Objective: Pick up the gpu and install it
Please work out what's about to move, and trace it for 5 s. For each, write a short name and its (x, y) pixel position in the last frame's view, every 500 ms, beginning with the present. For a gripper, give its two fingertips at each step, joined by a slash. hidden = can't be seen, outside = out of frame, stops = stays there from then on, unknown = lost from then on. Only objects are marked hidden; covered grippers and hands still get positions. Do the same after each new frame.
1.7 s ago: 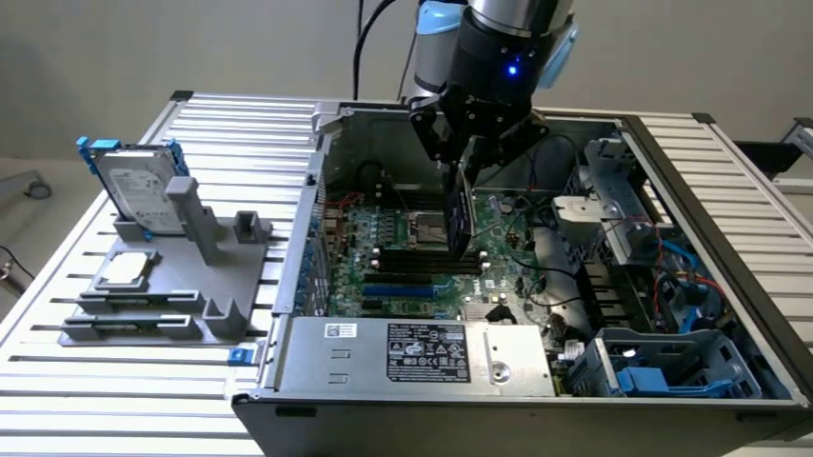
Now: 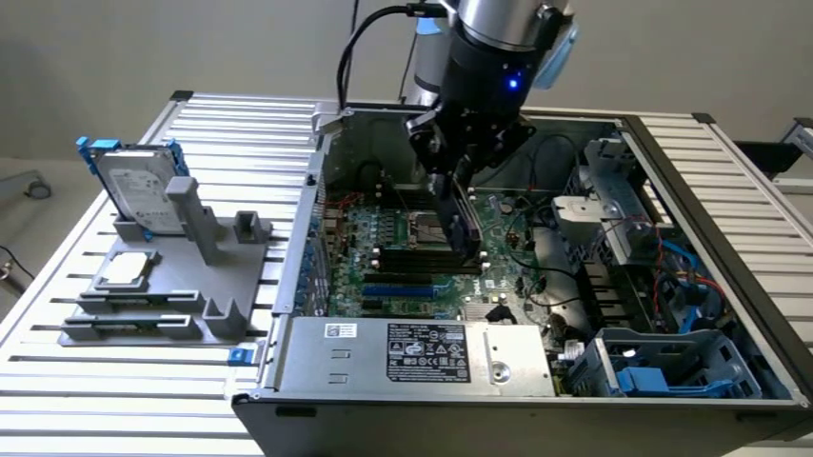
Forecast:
gripper: (454, 190)/(440, 192) (453, 192)/(439, 194) (451, 192)/(439, 196) (451, 194)/(439, 198) (450, 196)/(439, 201) (448, 199)/(438, 205) stops

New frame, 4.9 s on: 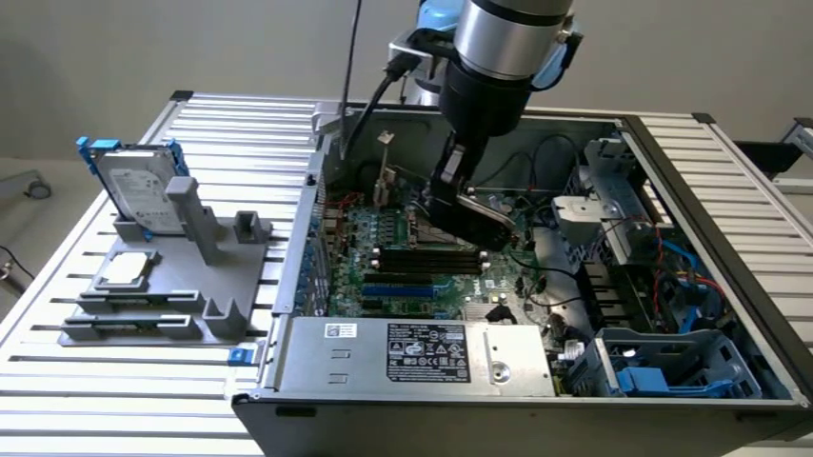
black graphics card: (447, 207) (451, 208) (455, 209) (458, 210) (462, 211) (462, 211) (461, 212) (457, 215) (449, 219) (441, 222) (433, 227)
gripper: (446, 200)/(442, 209) (449, 200)/(446, 210) (456, 202)/(454, 212) (462, 202)/(461, 213) (461, 202)/(461, 213) (459, 202)/(460, 213) (458, 204)/(459, 215) (455, 207)/(456, 218) (447, 211)/(448, 222) (438, 214)/(439, 226) (430, 219)/(431, 231)

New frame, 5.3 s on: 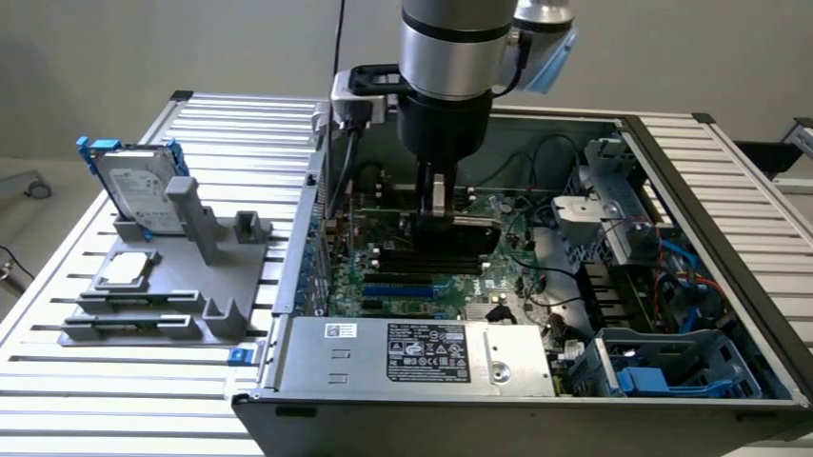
black graphics card: (428, 230) (419, 237) (411, 244) (405, 248) (403, 251) (403, 253) (403, 256) (403, 260) (402, 263) stops
gripper: (425, 223)/(426, 234) (420, 229)/(420, 241) (409, 235)/(410, 248) (402, 240)/(402, 252) (401, 242)/(401, 254) (401, 243)/(401, 255) (401, 248)/(401, 260) (400, 252)/(400, 264) (398, 254)/(399, 266) stops

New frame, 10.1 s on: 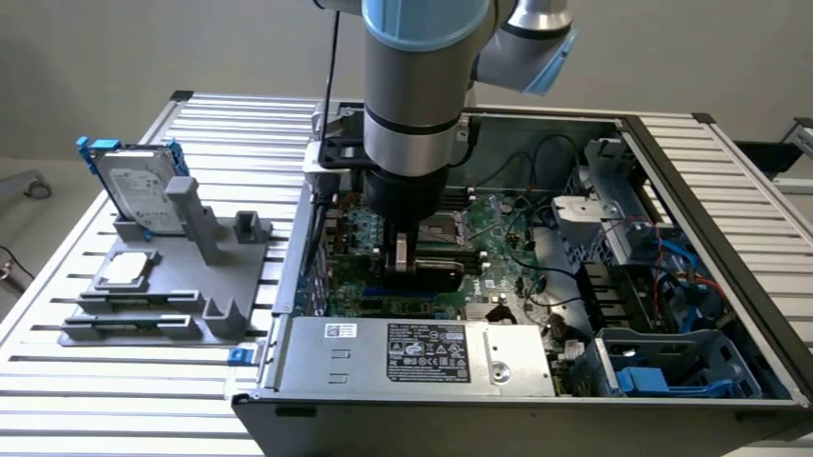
gripper: (395, 265)/(395, 277) (395, 266)/(395, 277) (395, 265)/(395, 277) (394, 265)/(394, 277) (393, 266)/(394, 278) (393, 268)/(394, 279) (393, 268)/(394, 280) (393, 264)/(394, 281) (393, 252)/(394, 279) (394, 242)/(395, 272) (394, 235)/(395, 264)

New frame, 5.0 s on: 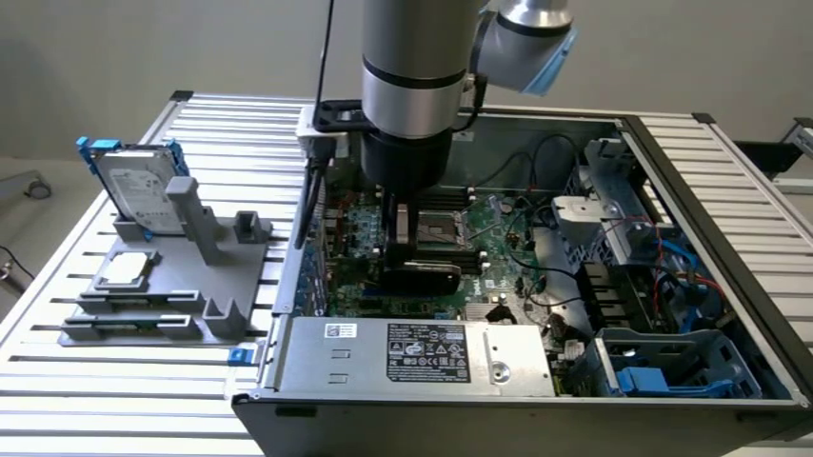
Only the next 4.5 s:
gripper: (394, 235)/(395, 264) (394, 241)/(395, 253) (395, 247)/(395, 247) (395, 247)/(395, 247) (395, 247)/(395, 247) (395, 247)/(395, 247) (393, 247)/(393, 248) stops

